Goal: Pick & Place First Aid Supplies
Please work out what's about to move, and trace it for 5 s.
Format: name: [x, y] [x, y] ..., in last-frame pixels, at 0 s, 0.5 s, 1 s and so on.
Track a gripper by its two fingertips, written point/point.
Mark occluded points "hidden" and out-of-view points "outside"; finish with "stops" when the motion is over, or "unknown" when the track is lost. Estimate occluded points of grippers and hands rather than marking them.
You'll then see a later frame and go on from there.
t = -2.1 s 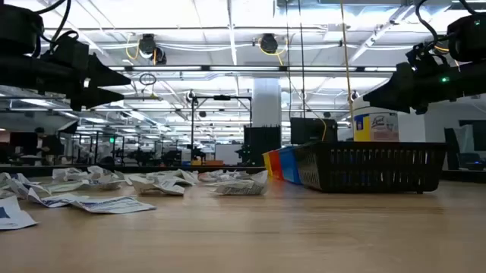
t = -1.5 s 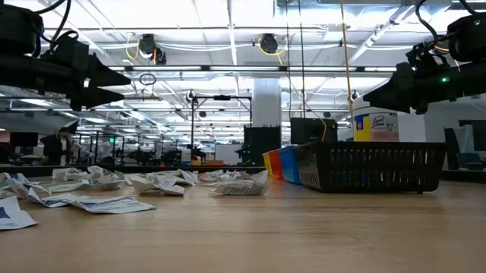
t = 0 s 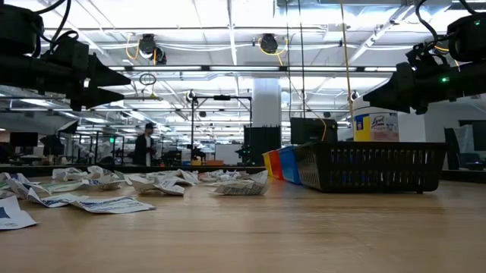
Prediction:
robot's left gripper: [126, 98]/[132, 83] [127, 97]/[132, 80] [127, 93]/[132, 75] [118, 74]/[131, 53] [129, 53]/[154, 28] [99, 49]/[136, 30] [80, 67]/[108, 55] [76, 87]/[100, 86] [69, 123]/[92, 125] [69, 147]/[78, 154] [75, 162]/[71, 169]

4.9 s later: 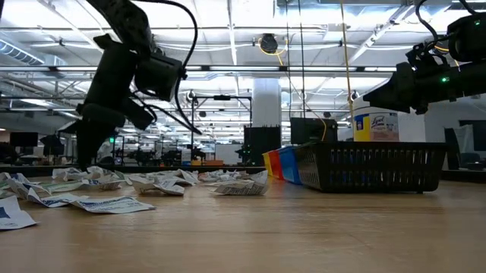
white first aid packet: [81, 177] [81, 177] [82, 176] [86, 166] [104, 124] [129, 58] [168, 5] [181, 9] hidden hidden hidden
robot's left gripper: [76, 159]/[75, 165] [63, 171]/[55, 178] [65, 179]/[64, 180] [66, 176]/[66, 176] [89, 129]/[89, 129] [128, 63]/[128, 63] [171, 10]/[171, 10] [190, 21]/[190, 21] outside outside outside
robot's right gripper: [365, 110]/[371, 114] [365, 111]/[371, 114] [365, 110]/[371, 114] [365, 111]/[371, 114] [365, 110]/[371, 114] [365, 110]/[371, 114] [363, 101]/[369, 108] [358, 66]/[360, 79] outside outside outside

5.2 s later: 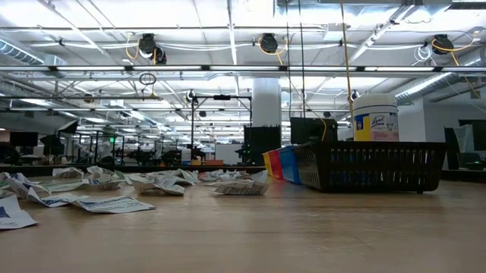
white first aid packet: hidden hidden hidden hidden hidden hidden [328, 39] [357, 88] [380, 137] [377, 178] [377, 178]
robot's right gripper: outside outside outside outside [306, 12]/[306, 12] [309, 30]/[309, 30] [340, 36]/[340, 36] [385, 100]/[385, 100] [392, 118]/[386, 121] [327, 61]/[317, 73] outside

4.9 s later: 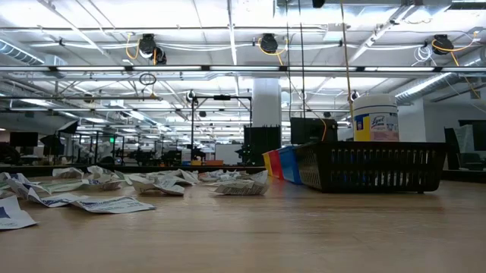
white first aid packet: [131, 177] [131, 177] [131, 177] [131, 177] [131, 177] [130, 175] [128, 162] [163, 74] hidden hidden hidden
robot's left gripper: outside [159, 31]/[164, 10] [131, 71]/[144, 66] [131, 118]/[146, 116] [127, 157]/[145, 156] [124, 180]/[138, 183] [129, 156]/[130, 156] [166, 62]/[166, 61] outside outside outside

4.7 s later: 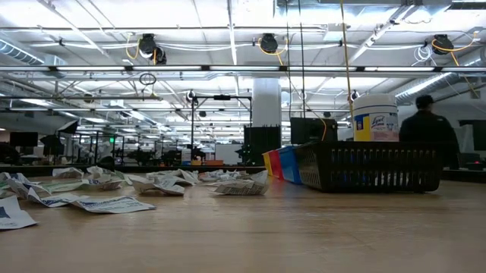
white first aid packet: hidden hidden hidden hidden [346, 67] [352, 127] [357, 175] stops
robot's left gripper: outside outside outside outside outside outside outside [150, 44]/[166, 26] [98, 67]/[119, 63] [77, 97]/[97, 97] [65, 147]/[86, 149]
robot's right gripper: outside outside outside outside [357, 74]/[357, 74] [366, 116]/[365, 117] [367, 108]/[353, 115] [334, 58]/[326, 73] [329, 49]/[319, 63] stops

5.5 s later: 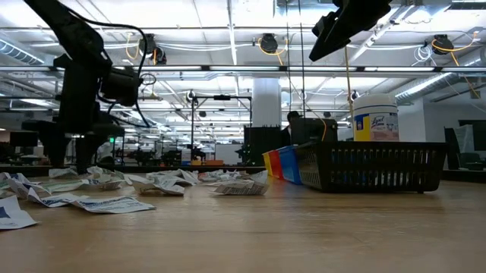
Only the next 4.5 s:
white first aid packet: [65, 174] [74, 164] [129, 104] [172, 8] hidden hidden hidden hidden hidden hidden
robot's left gripper: [54, 174]/[77, 176] [68, 175]/[69, 175] [141, 107]/[141, 107] outside outside outside outside outside outside outside
robot's right gripper: [330, 51]/[317, 62] [317, 50]/[308, 58] [310, 37]/[302, 46] outside/[292, 1] outside outside outside outside outside outside

